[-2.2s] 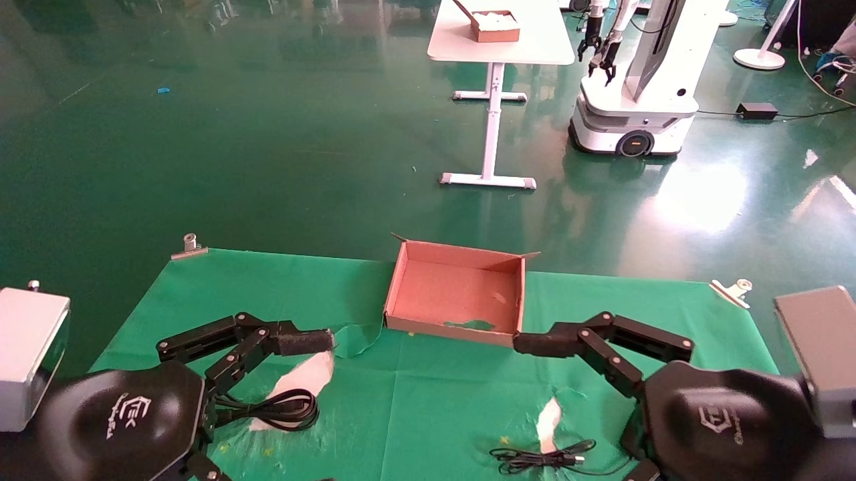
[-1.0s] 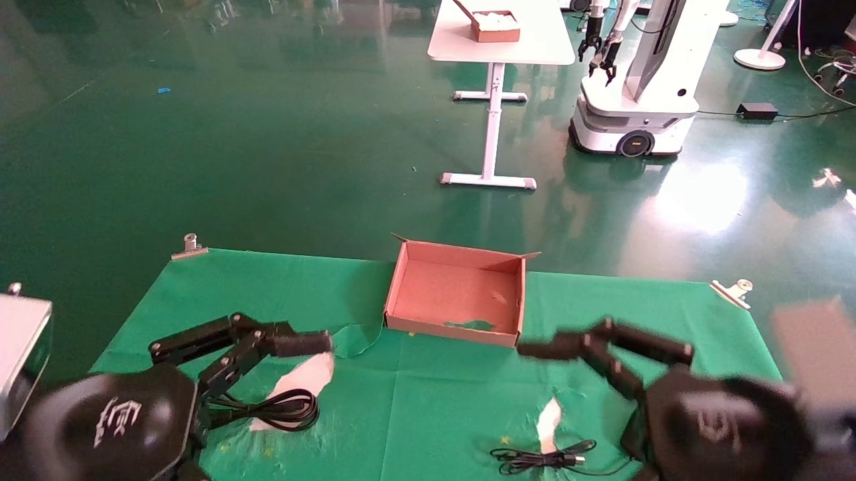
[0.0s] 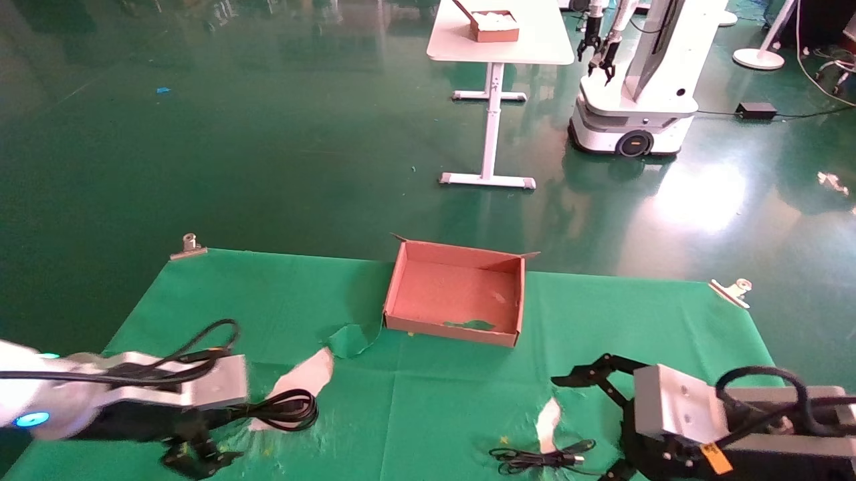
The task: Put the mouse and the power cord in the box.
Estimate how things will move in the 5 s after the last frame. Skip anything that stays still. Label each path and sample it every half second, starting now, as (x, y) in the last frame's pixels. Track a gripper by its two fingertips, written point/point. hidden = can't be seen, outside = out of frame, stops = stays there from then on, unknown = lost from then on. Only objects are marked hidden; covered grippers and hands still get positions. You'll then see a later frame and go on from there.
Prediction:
black coiled power cord: (258, 412) (258, 411) (258, 409) (258, 406) (258, 406) (258, 404) (258, 400) (255, 390) (254, 389) (268, 356) (366, 267)
black wired mouse: (645, 436) (645, 436) (645, 436) (645, 436) (645, 436) (645, 436) (645, 436) (645, 436) (645, 436) (647, 427) (651, 383)
robot's left gripper: (257, 453)/(260, 392) (260, 428)/(259, 376) (261, 420)/(258, 371) (261, 418)/(257, 369) (261, 417)/(257, 369) (261, 417)/(257, 369) (262, 412)/(259, 374) (263, 403)/(262, 384) (263, 396)/(263, 389) (278, 360)/(277, 354) (377, 275)/(376, 269)
robot's right gripper: (554, 455)/(561, 377) (562, 439)/(572, 364) (566, 447)/(574, 373) (567, 453)/(562, 389) (535, 454)/(527, 397) (531, 456)/(524, 401) (530, 452)/(524, 406) (526, 441)/(523, 417) (524, 432)/(523, 425) (532, 404)/(532, 400) (578, 290)/(578, 286)

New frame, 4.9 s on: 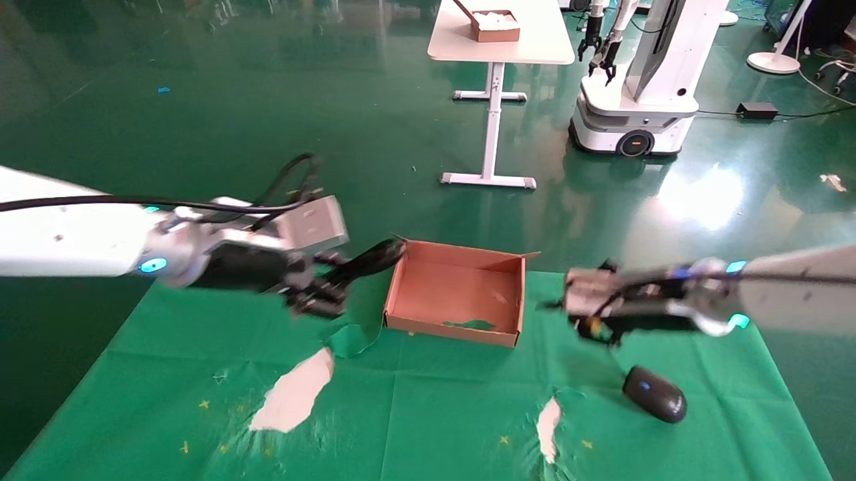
black coiled power cord: (345, 271) (452, 249) (459, 272) (466, 296) (472, 315) stops
black wired mouse: (654, 394) (638, 341) (633, 330) (627, 320) (595, 307) (456, 288) (426, 301) (424, 307) stops
robot's left gripper: (353, 289)/(352, 283) (441, 260)/(441, 255) (443, 276)/(444, 270) (437, 279)/(441, 265) (352, 237)/(347, 206) (269, 234)/(251, 193) (270, 236)/(250, 193) (270, 237)/(250, 194) (270, 237)/(251, 194) (270, 237)/(251, 194) (279, 277)/(256, 238)
robot's right gripper: (565, 311)/(565, 307) (625, 249)/(625, 245) (648, 238)/(649, 233) (629, 232)/(630, 227) (568, 213)/(568, 208) (446, 217)/(446, 213) (447, 247)/(446, 243) (448, 250)/(448, 241) (444, 279)/(447, 250) (445, 307)/(461, 259) (462, 334)/(485, 271)

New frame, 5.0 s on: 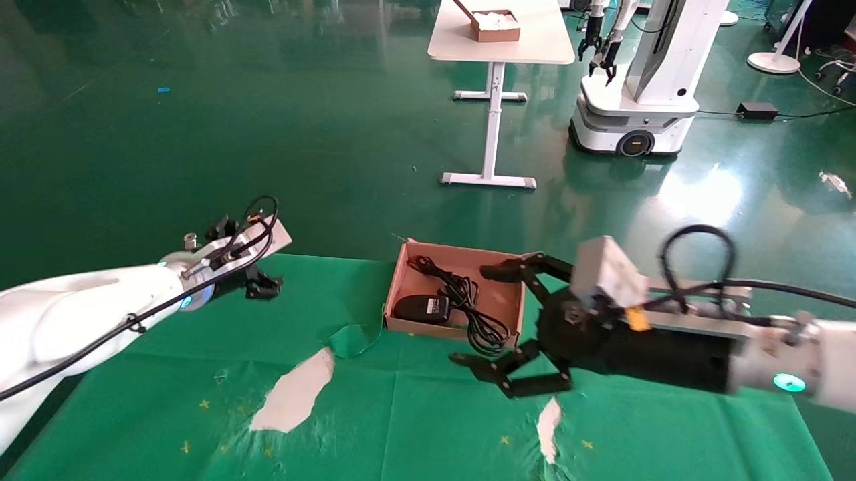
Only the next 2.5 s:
robot's left gripper: (279, 277)/(256, 238) (316, 337)/(289, 302) (353, 362)/(326, 322) (357, 396)/(339, 327) outside/(316, 369) outside/(319, 364)
robot's right gripper: (462, 334)/(485, 271) (498, 403)/(514, 312) (522, 460)/(529, 345) stops

